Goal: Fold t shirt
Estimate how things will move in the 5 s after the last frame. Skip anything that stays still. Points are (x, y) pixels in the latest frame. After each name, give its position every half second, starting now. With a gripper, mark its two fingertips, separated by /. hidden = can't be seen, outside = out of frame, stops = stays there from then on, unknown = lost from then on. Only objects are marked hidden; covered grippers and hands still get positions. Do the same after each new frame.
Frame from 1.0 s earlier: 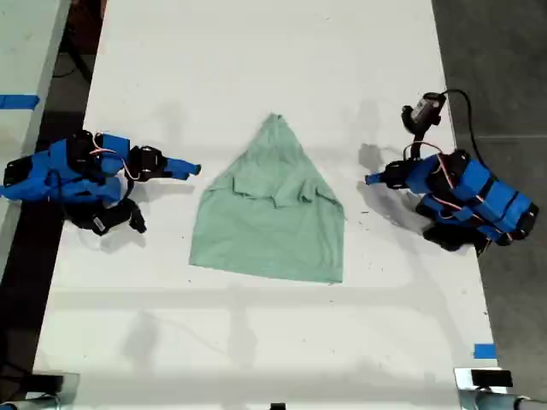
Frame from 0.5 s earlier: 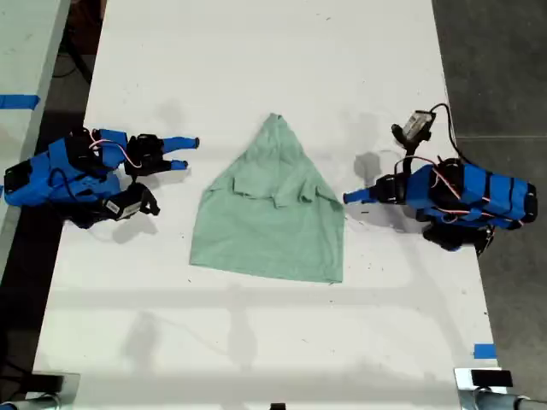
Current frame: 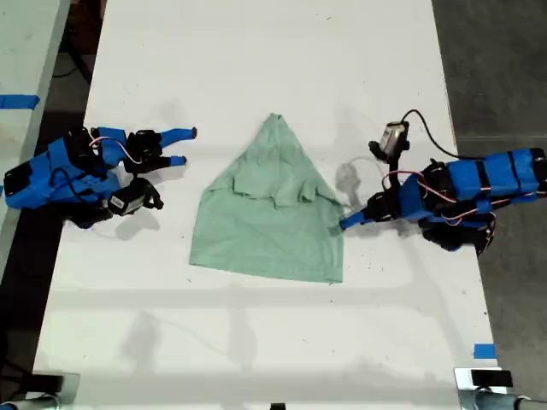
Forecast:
robot's left gripper: (189, 161)/(200, 145) (189, 160)/(199, 145) (189, 160)/(199, 146) (189, 160)/(199, 146) (189, 159)/(199, 145) (189, 160)/(197, 149) (188, 155)/(193, 153) stops
robot's right gripper: (360, 221)/(347, 222) (345, 235)/(340, 235) (356, 220)/(355, 220) (294, 224)/(292, 225) (303, 209)/(293, 213) (361, 212)/(360, 212) stops

